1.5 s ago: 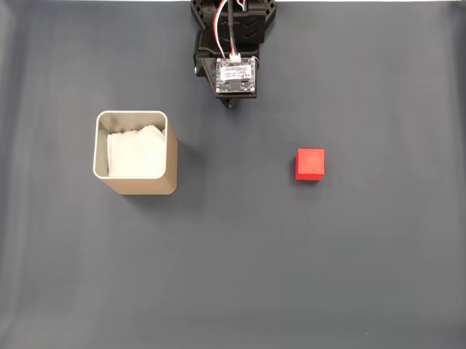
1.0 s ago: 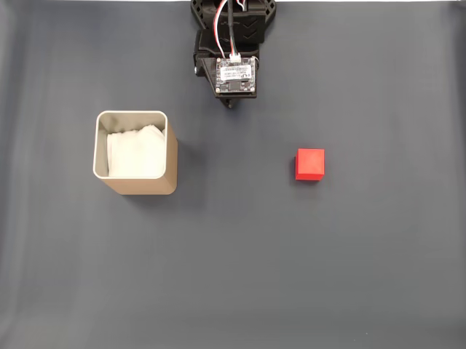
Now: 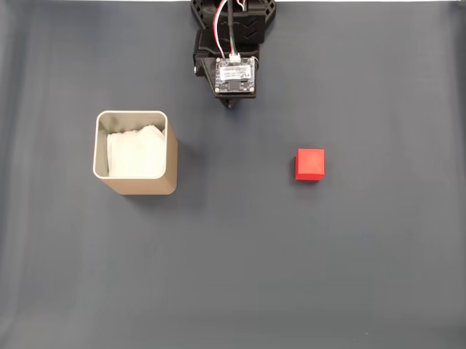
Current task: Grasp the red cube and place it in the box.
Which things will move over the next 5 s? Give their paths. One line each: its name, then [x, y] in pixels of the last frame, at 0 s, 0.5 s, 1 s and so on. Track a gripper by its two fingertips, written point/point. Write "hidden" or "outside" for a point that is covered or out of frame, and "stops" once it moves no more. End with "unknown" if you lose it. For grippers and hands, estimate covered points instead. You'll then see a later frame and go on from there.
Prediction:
black robot gripper: [228, 108]/[232, 108] [227, 116]/[231, 116] [226, 125]/[231, 125] [239, 120]/[245, 121] [262, 107]/[269, 108] [285, 94]/[292, 94] [299, 99]/[306, 100] [304, 115]/[318, 115] [299, 129]/[330, 126] [290, 135]/[335, 132] [290, 138]/[336, 134]

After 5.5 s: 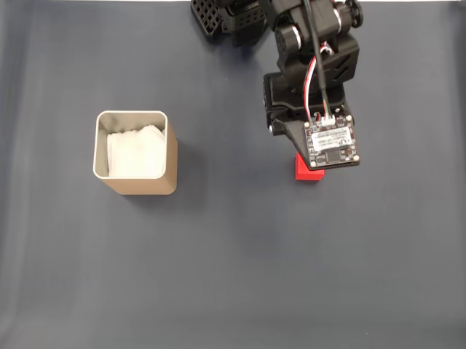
black robot gripper: [293, 142]/[338, 135] [285, 148]/[331, 142] [286, 152]/[332, 146] [292, 156]/[337, 149] [294, 159]/[340, 151] [295, 160]/[341, 153] [297, 161]/[342, 153] [298, 160]/[343, 153] [292, 160]/[337, 154] stops

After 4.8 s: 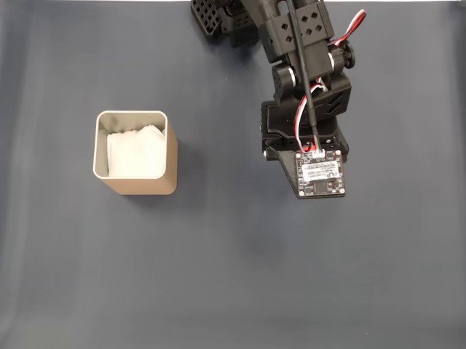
red cube: [310, 161] [311, 160] [312, 161] [313, 161] [314, 161] [315, 161] [315, 161] [315, 159] [317, 157] [315, 158] [268, 158]
black robot gripper: [287, 157]/[333, 153] [292, 159]/[336, 152] [294, 164]/[337, 155] [296, 167]/[337, 156] [299, 166]/[337, 155] [300, 165]/[330, 157] [301, 165]/[329, 156] [300, 164]/[328, 155] [302, 162]/[332, 153] [298, 161]/[331, 156] [251, 159]/[288, 158]

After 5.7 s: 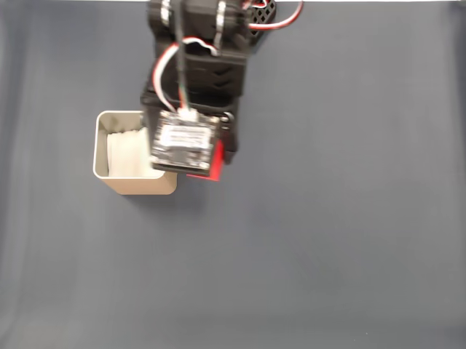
red cube: [203, 159] [156, 153] [133, 144] [126, 139] [125, 133] [133, 153] [138, 157] stops
black robot gripper: [185, 158]/[228, 162] [138, 149]/[181, 159] [115, 138]/[157, 153] [110, 132]/[151, 148] [109, 126]/[151, 142] [112, 125]/[178, 154] [112, 126]/[194, 151] [110, 125]/[186, 152] [107, 129]/[151, 155] [131, 143]/[137, 145] [198, 149]/[205, 151]

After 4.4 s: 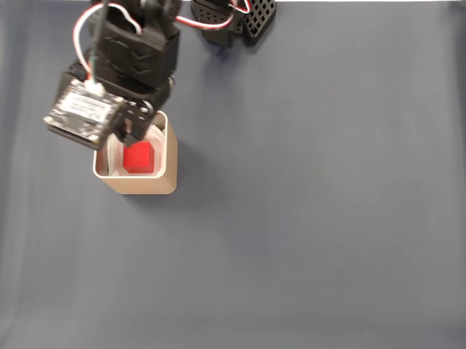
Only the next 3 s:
black robot gripper: [122, 142]/[128, 145] [189, 148]/[196, 151] [216, 137]/[223, 138] [223, 116]/[229, 117] [224, 110]/[228, 112] [224, 107]/[228, 108] [225, 107]/[229, 108]

